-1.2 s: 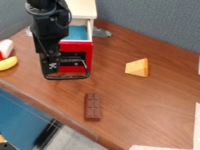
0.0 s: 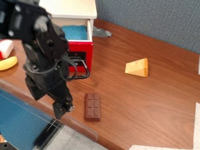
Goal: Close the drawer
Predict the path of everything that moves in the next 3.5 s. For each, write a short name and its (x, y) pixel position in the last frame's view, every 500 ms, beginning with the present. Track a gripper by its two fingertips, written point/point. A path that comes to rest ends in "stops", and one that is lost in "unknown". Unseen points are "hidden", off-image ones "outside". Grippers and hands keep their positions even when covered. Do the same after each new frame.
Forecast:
red drawer: (68, 44) (68, 44) (68, 44) (68, 42) (68, 37) (68, 33) (68, 27) (68, 23)
black gripper: (37, 100)/(58, 119) (42, 101)/(65, 114) (43, 99)/(67, 108) (47, 93)/(70, 100) (50, 86)/(72, 91) (47, 77)/(69, 82) (46, 68)/(67, 74) (45, 61)/(65, 66)

